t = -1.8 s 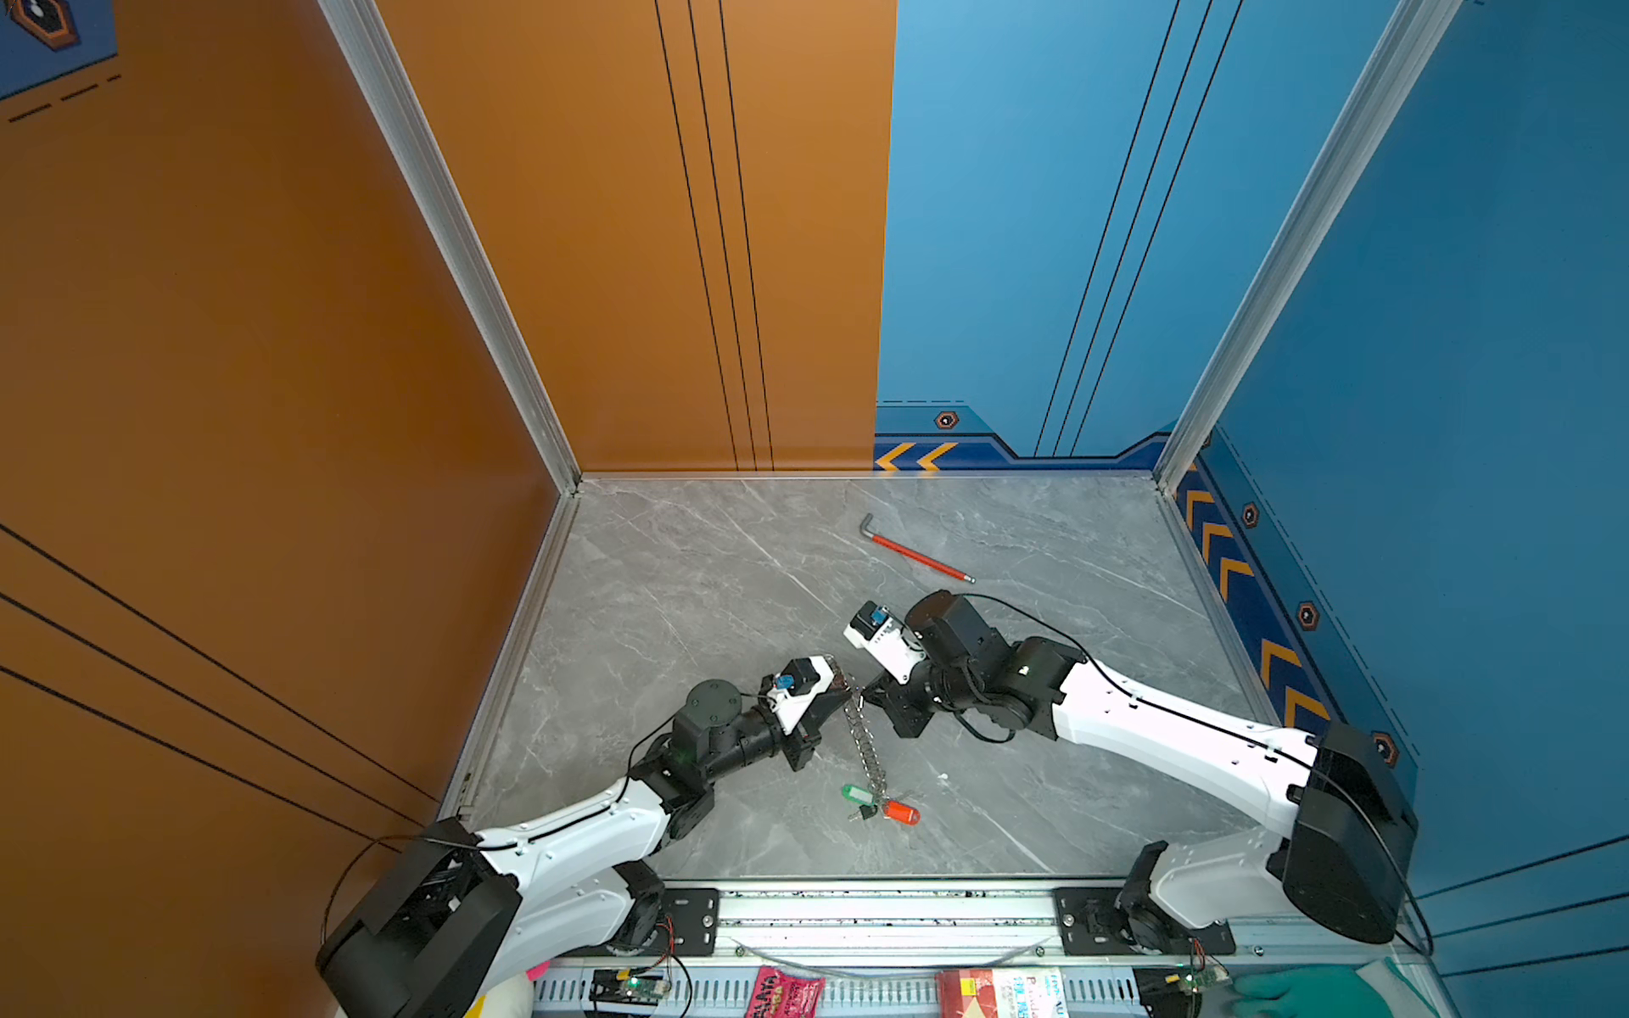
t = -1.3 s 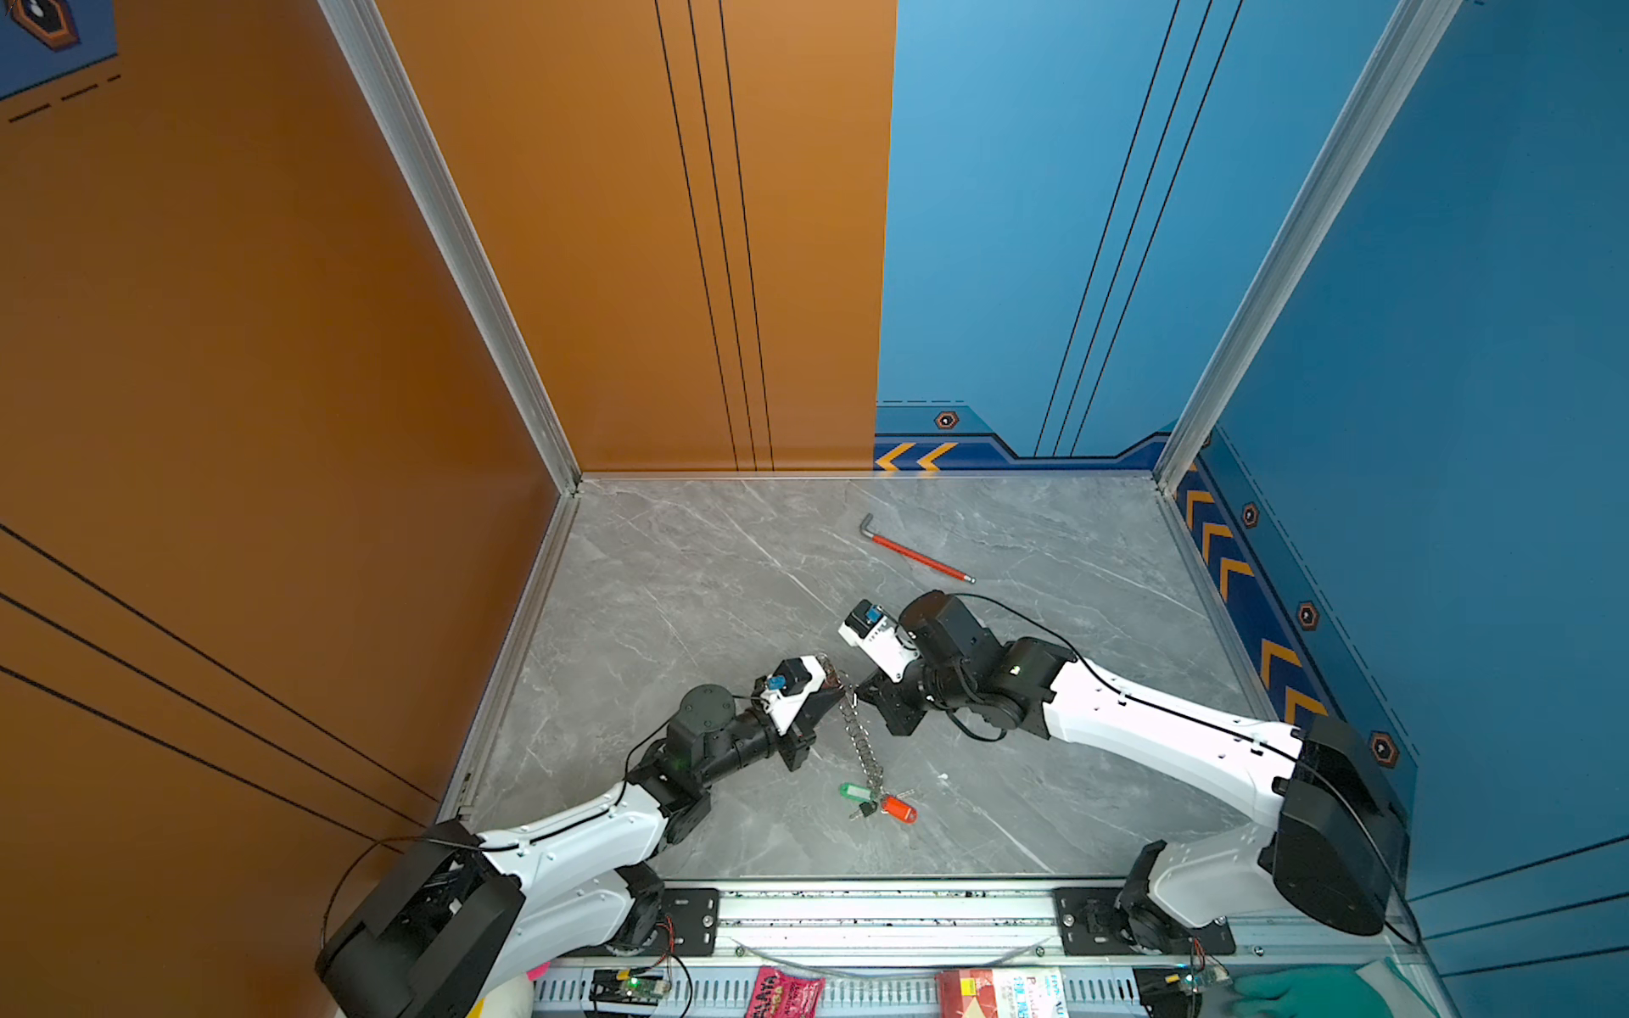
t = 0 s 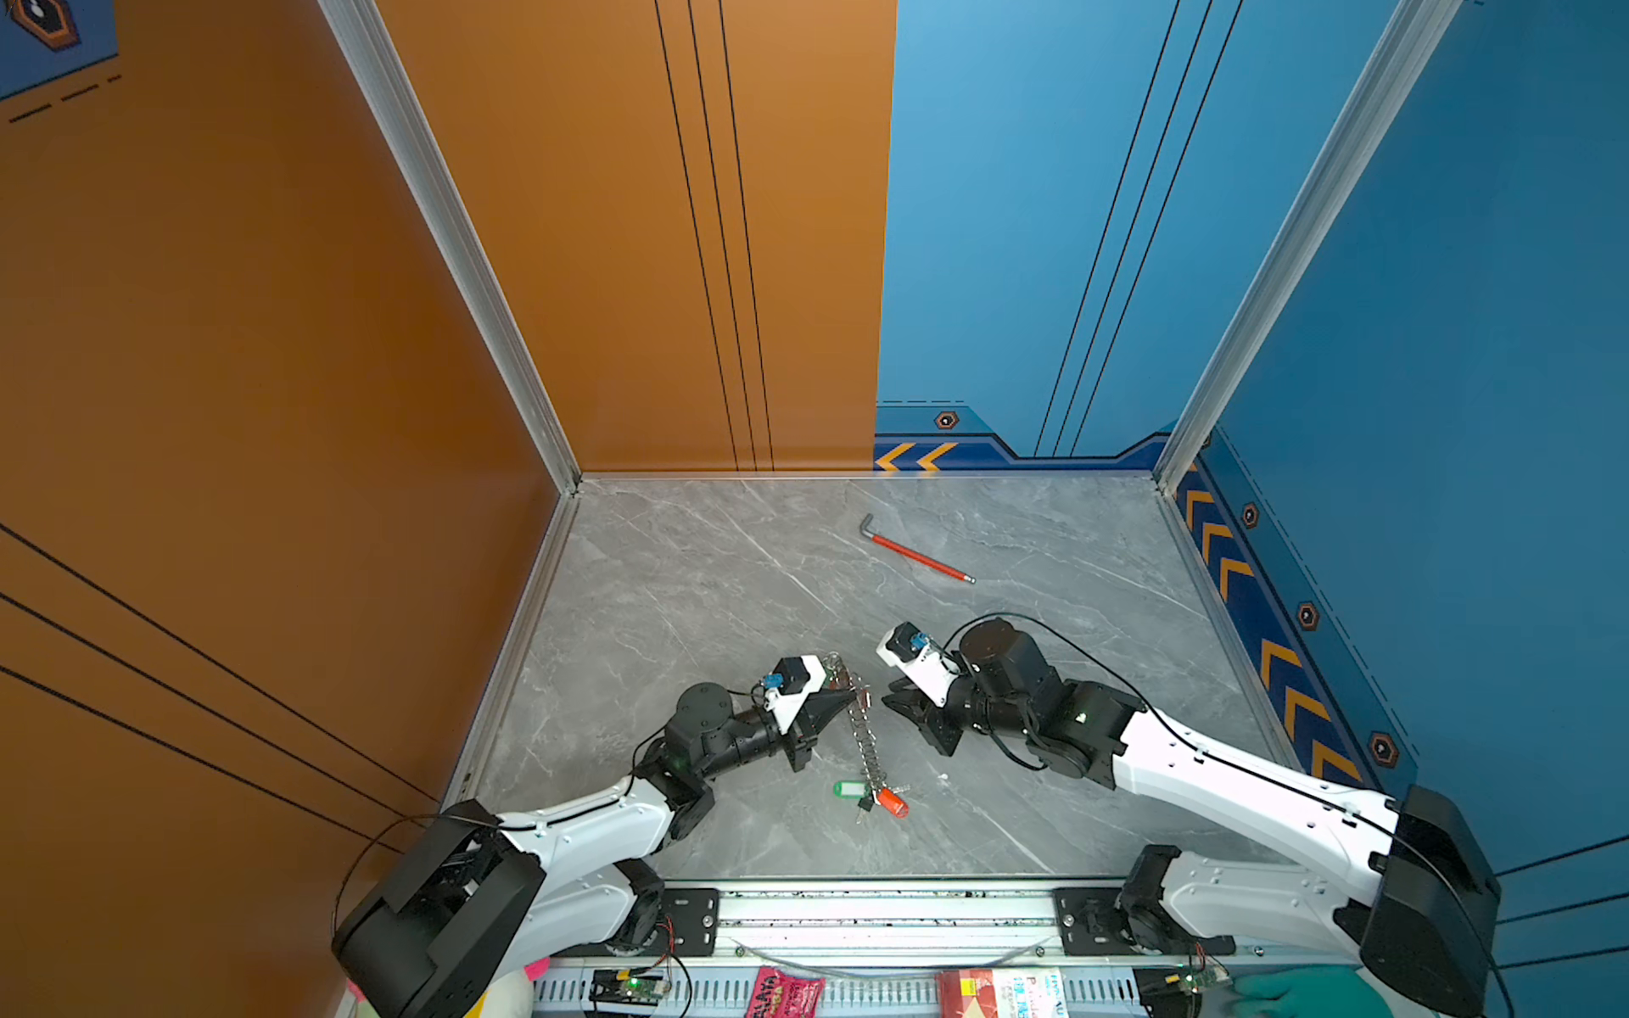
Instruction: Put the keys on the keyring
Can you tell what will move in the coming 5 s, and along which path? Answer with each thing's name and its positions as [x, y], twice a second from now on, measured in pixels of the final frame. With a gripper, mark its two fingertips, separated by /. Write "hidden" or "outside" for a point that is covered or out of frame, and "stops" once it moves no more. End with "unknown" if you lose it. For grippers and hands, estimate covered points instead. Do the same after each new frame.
key with red tag: [863, 700] [867, 710] [871, 719] [874, 720] [874, 719] [872, 721] [879, 732] [877, 730] stops
robot's left gripper: [854, 694]/[855, 695] [865, 709]/[865, 710] [865, 710]/[865, 711] stops
robot's right gripper: [885, 700]/[891, 689] [880, 701]/[884, 693] [880, 703]/[882, 697] [880, 705]/[881, 702] [876, 711]/[877, 707] [886, 710]/[890, 698] [885, 723]/[888, 710] [881, 727]/[882, 723] stops

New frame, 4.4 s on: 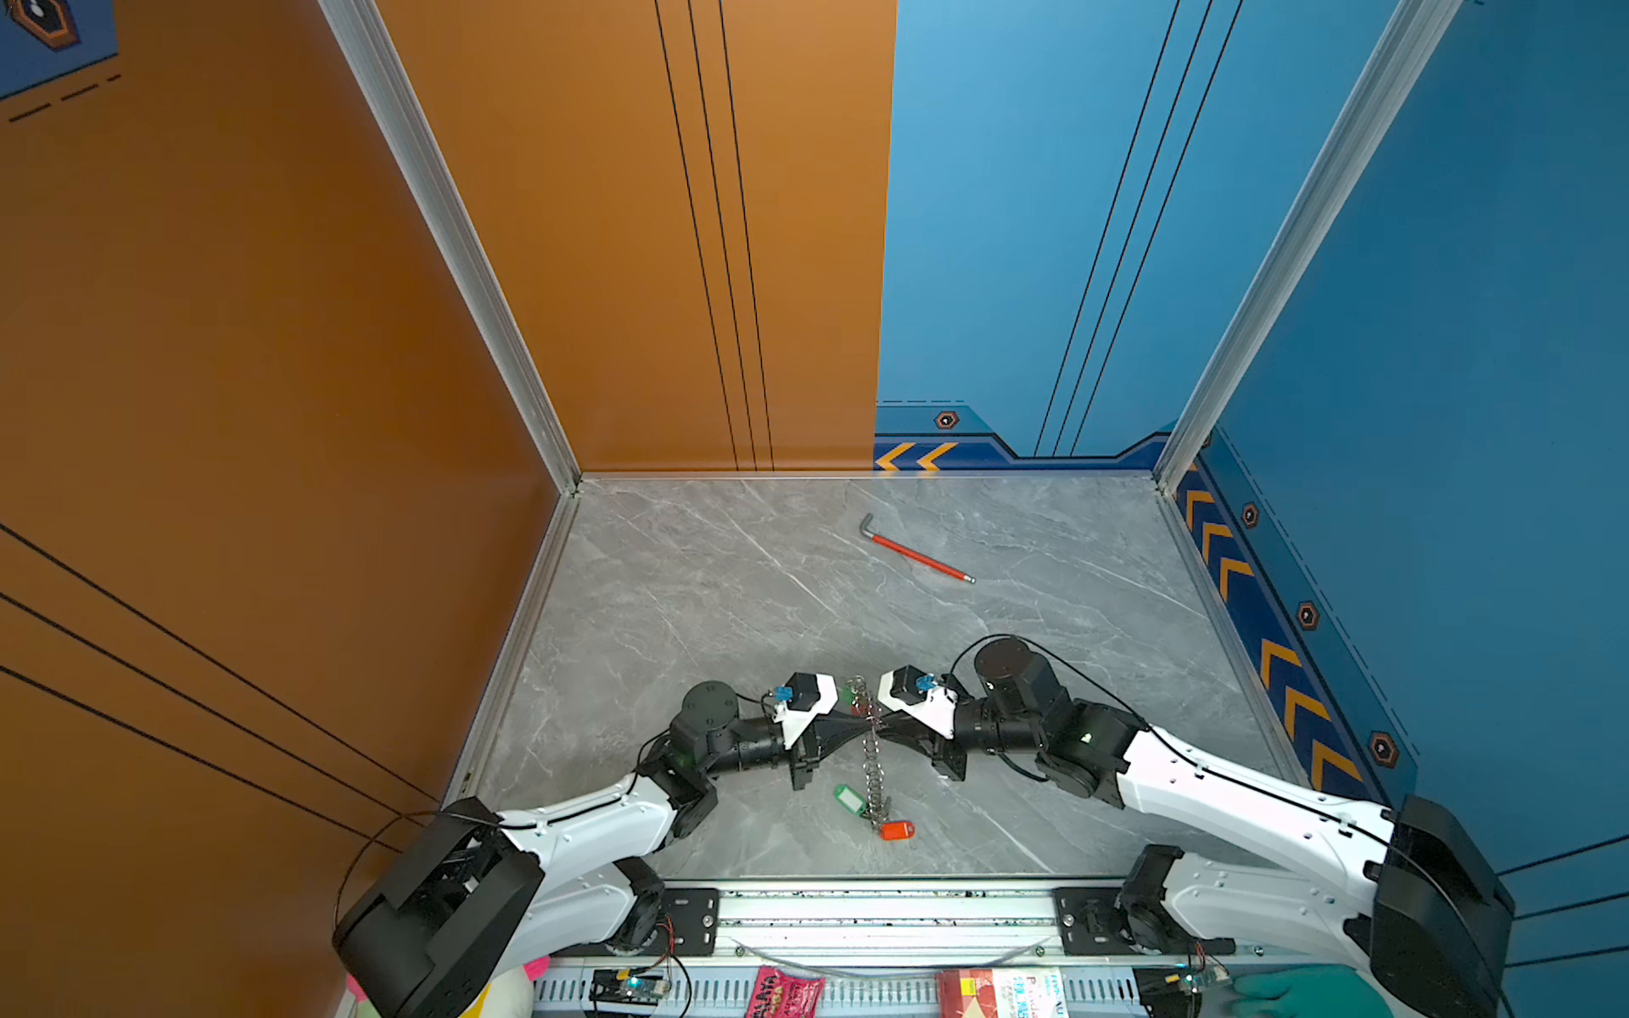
robot's right gripper: [879, 733]/[881, 724] [876, 728]/[877, 726] [874, 732]/[876, 722] [883, 731]/[886, 717] [881, 731]/[882, 726] [882, 729]/[882, 728] [887, 731]/[887, 730] [889, 731]/[889, 730] [888, 728]/[888, 727] [895, 712]/[900, 696] [892, 711]/[898, 697]

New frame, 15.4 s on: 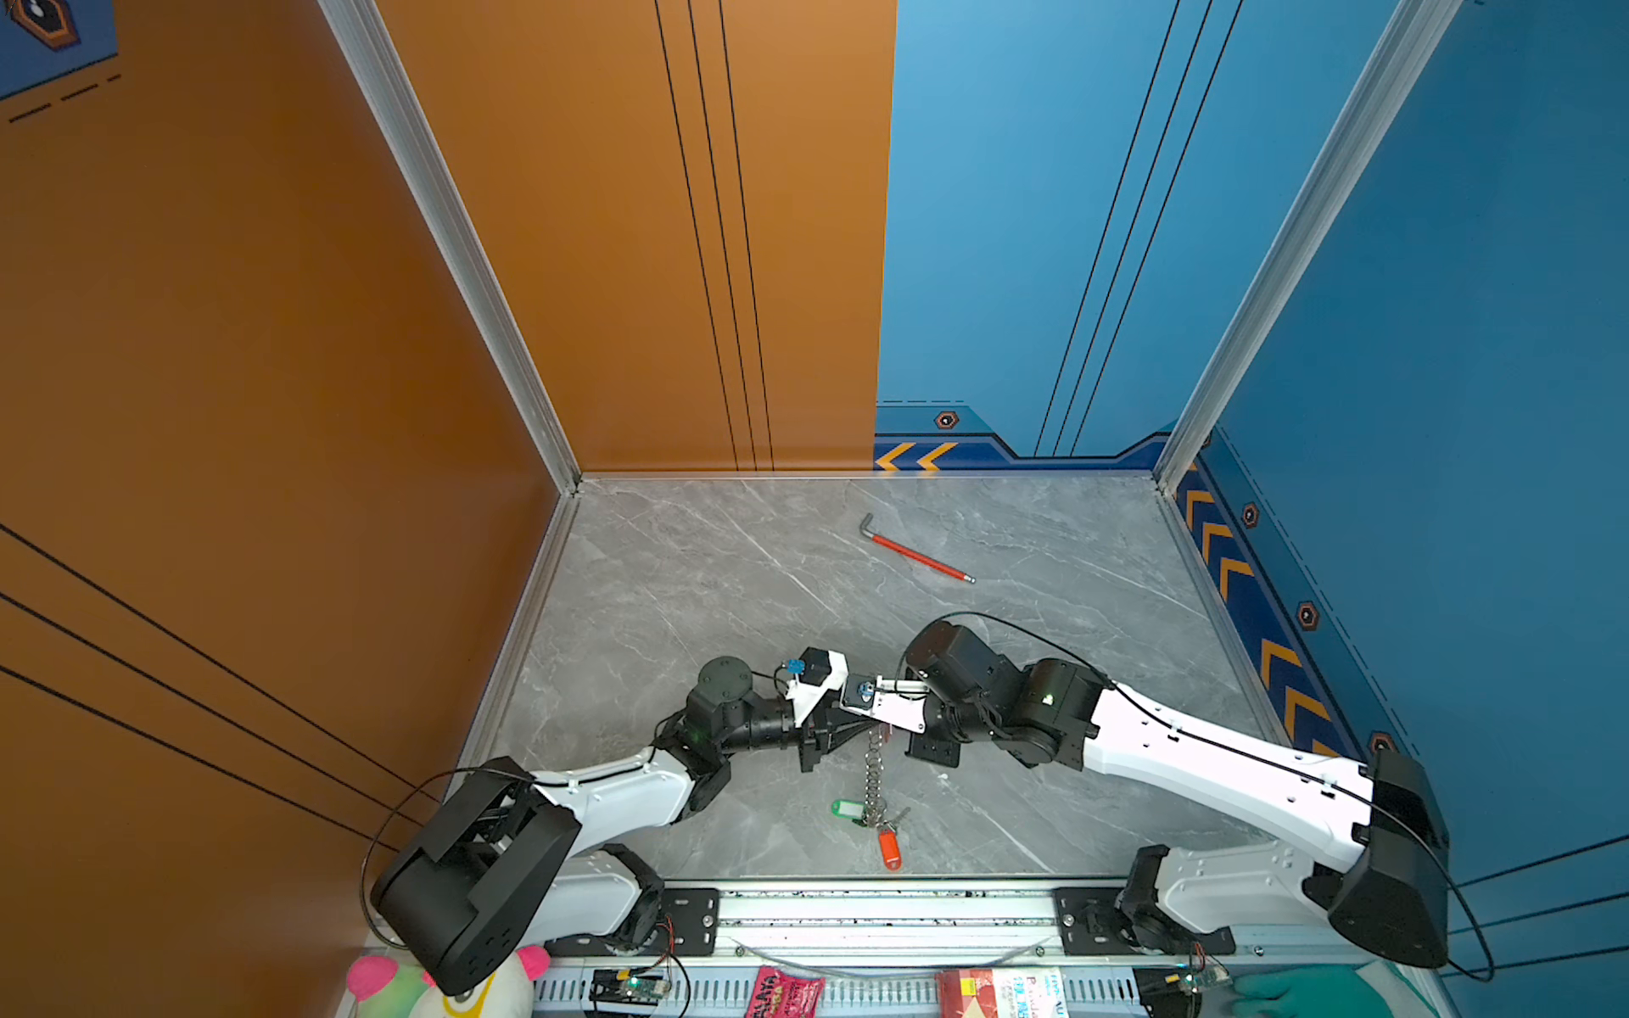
robot's right gripper: [888, 717]/[888, 717] [888, 713]/[888, 712] [889, 707]/[893, 693] [887, 690]/[891, 680] [879, 698]/[883, 689] [878, 696]/[883, 686] [877, 702]/[882, 694] [901, 679]/[907, 669] [886, 711]/[889, 700] [883, 714]/[884, 710] [884, 714]/[884, 713]

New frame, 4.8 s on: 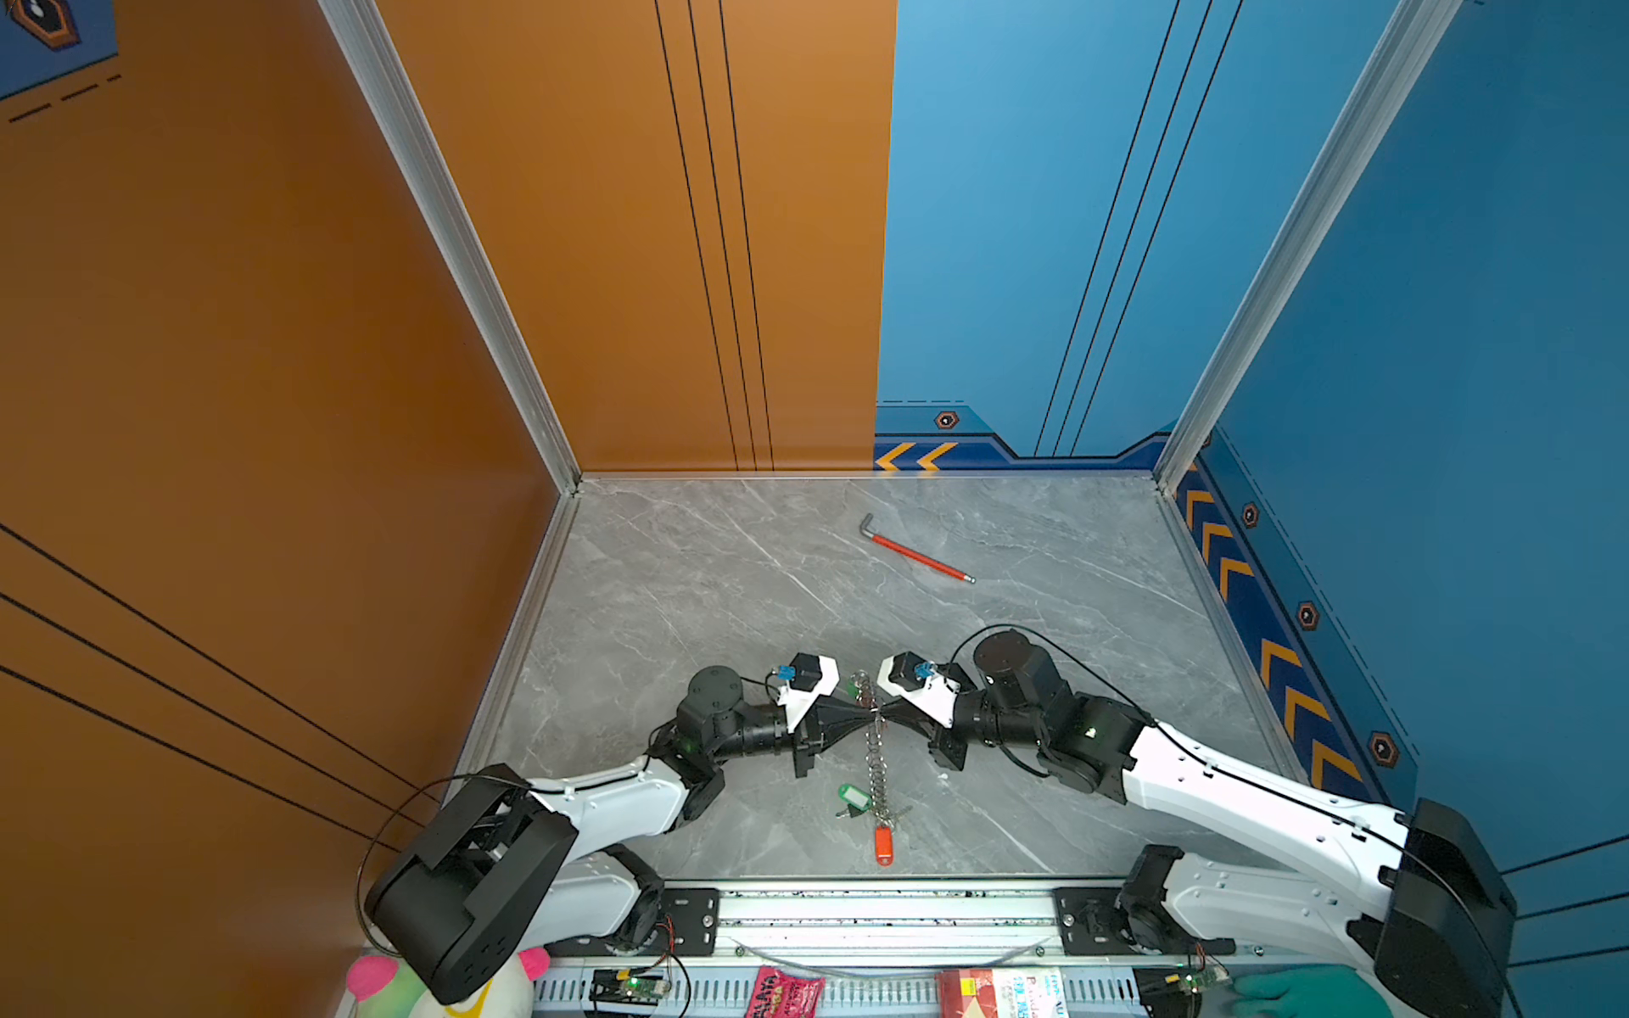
robot's right gripper: [883, 713]/[883, 713] [884, 716]/[884, 715] [885, 712]/[886, 711] [887, 711]/[887, 710] [889, 708]/[889, 707] [889, 697]/[893, 687] [879, 704]/[883, 695] [900, 693]/[904, 683] [891, 706]/[894, 699] [888, 715]/[890, 708] [887, 717]/[887, 713]

